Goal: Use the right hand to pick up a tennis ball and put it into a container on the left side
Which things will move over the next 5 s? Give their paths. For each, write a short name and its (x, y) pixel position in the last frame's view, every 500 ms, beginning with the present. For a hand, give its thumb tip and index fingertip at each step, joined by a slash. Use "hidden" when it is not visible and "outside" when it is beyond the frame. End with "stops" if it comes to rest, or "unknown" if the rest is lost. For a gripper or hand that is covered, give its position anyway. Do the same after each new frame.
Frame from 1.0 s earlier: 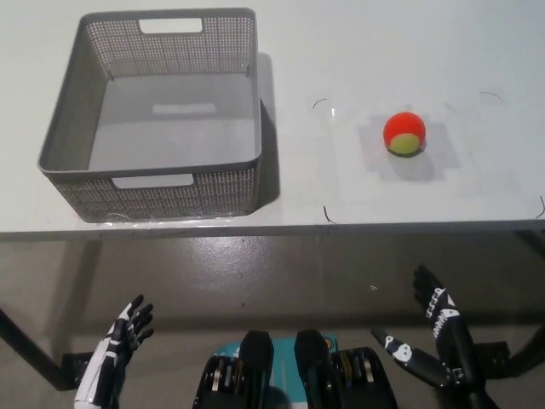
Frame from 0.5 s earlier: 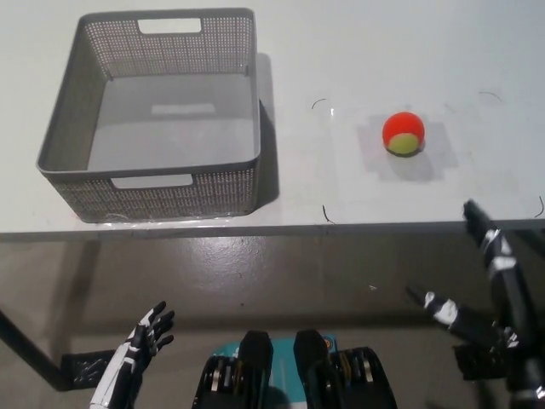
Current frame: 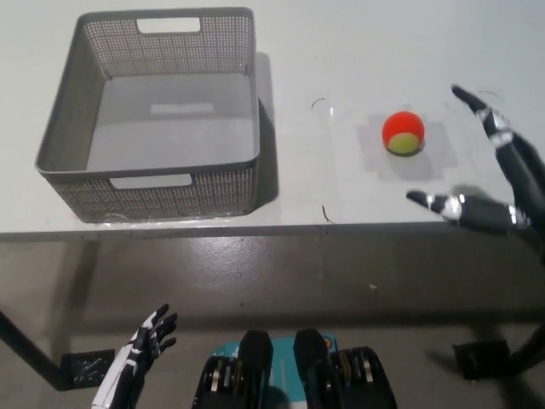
orange and yellow tennis ball: (403, 133) (407, 132) (406, 131) (406, 131) (405, 131) (406, 132) (405, 136) (405, 139) (414, 118) (410, 75) (347, 0)
right robot hand: (408, 195)/(453, 87) (384, 105)/(409, 16) (393, 90)/(418, 25) (383, 117)/(403, 62) (379, 147)/(395, 94) (382, 161)/(394, 107) (384, 170)/(397, 115) (386, 161)/(398, 116) (395, 130)/(415, 96) (384, 83)/(420, 55) (317, 0)/(358, 0)

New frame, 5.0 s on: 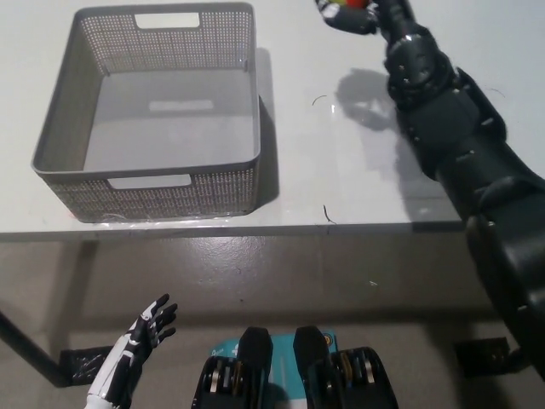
orange and yellow tennis ball: (347, 0) (233, 0) (175, 29) (169, 54) (221, 134) (232, 127) stops
left robot hand: (142, 320)/(168, 296) (142, 320)/(168, 296) (143, 320)/(168, 296) (146, 318)/(172, 296) (150, 314)/(175, 291) (152, 314)/(177, 292) (151, 317)/(177, 294) (144, 328)/(170, 305) (131, 348)/(155, 325) (124, 348)/(149, 324) (118, 344)/(143, 319)
right robot hand: (317, 0)/(358, 0) (204, 4)/(237, 0) (147, 45)/(174, 4) (141, 71)/(164, 13) (157, 88)/(185, 13) (209, 0)/(263, 0) (286, 34)/(356, 5) (356, 157)/(417, 62) (361, 300)/(411, 224) (365, 348)/(410, 279) (362, 364)/(402, 296)

